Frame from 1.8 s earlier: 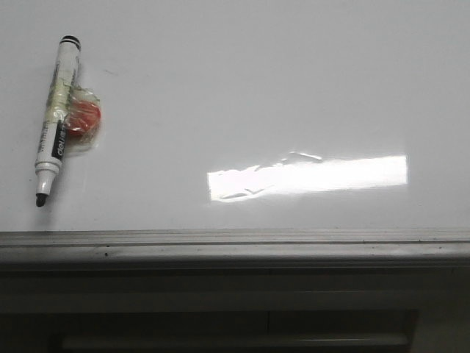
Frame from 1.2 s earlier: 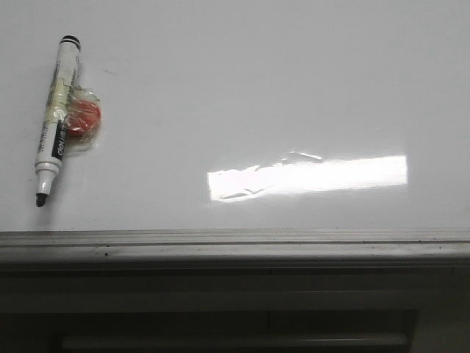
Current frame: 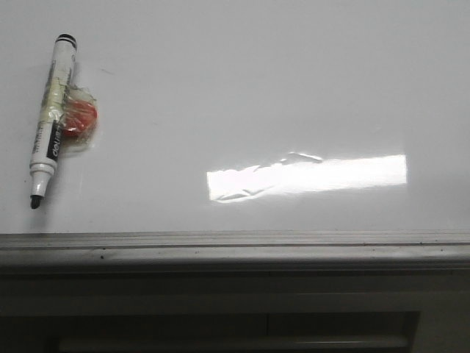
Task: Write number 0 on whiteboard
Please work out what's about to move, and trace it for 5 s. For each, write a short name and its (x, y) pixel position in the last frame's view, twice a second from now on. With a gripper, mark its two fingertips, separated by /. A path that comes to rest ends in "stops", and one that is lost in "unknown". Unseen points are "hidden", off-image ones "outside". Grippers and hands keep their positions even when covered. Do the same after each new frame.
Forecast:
white marker with taped red magnet: (60, 118) (63, 117) (66, 117) (72, 99) (84, 26) hidden hidden hidden (167, 9) (248, 5) (301, 12)
black robot gripper: outside outside (43, 90)/(10, 121) (78, 137)/(48, 146) (71, 82)/(50, 79) outside outside outside (167, 6)/(180, 0) outside outside

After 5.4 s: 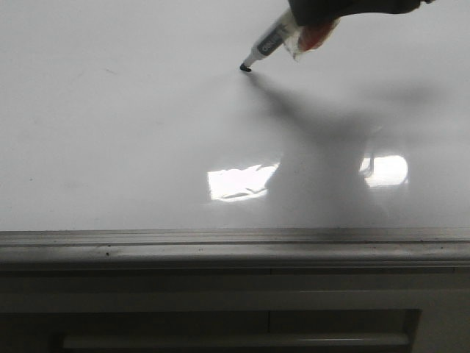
white marker with taped red magnet: (301, 24) (288, 15) (319, 26) (351, 38) (279, 13) (236, 6) hidden hidden hidden hidden hidden
black robot gripper: (295, 18)/(312, 13) (284, 10)/(300, 6) (314, 20)/(330, 15) (343, 29)/(360, 25) outside outside outside outside outside outside outside

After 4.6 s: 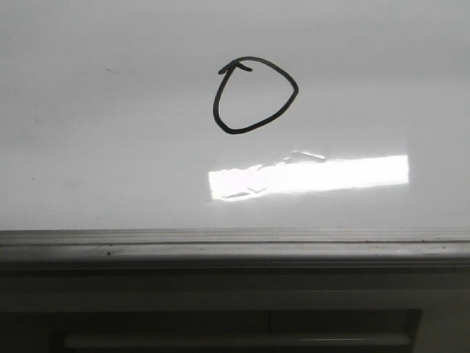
white marker with taped red magnet: hidden hidden hidden hidden (30, 18) (66, 23) (112, 29) (123, 45) (129, 54) stops
black robot gripper: outside outside outside outside (74, 7)/(55, 18) (96, 42)/(77, 52) (124, 86)/(104, 94) (144, 69)/(95, 86) (143, 54)/(70, 82) outside outside

